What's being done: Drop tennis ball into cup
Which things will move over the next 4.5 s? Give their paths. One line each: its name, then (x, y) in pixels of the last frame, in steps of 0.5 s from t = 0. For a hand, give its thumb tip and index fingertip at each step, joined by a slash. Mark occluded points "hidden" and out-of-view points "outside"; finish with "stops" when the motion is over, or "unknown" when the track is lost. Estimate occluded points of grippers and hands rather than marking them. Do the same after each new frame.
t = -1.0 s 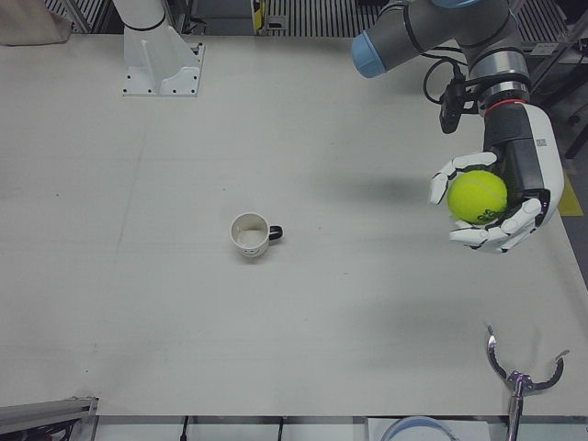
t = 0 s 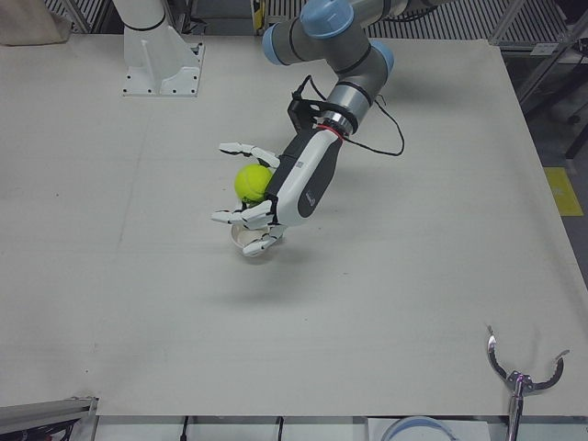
yellow tennis ball: (254, 184) (246, 186) (239, 188) (236, 191) (237, 195) (239, 199) (241, 214) (245, 232) (249, 236) (251, 239)
five-fingered robot hand: (220, 148)/(213, 217) (215, 152)/(207, 218) (210, 156)/(202, 219) (208, 160)/(201, 226) (209, 165)/(207, 242) (211, 170)/(213, 257) (211, 170)/(216, 265) (222, 167)/(240, 270) (246, 168)/(290, 282) (260, 168)/(321, 289)

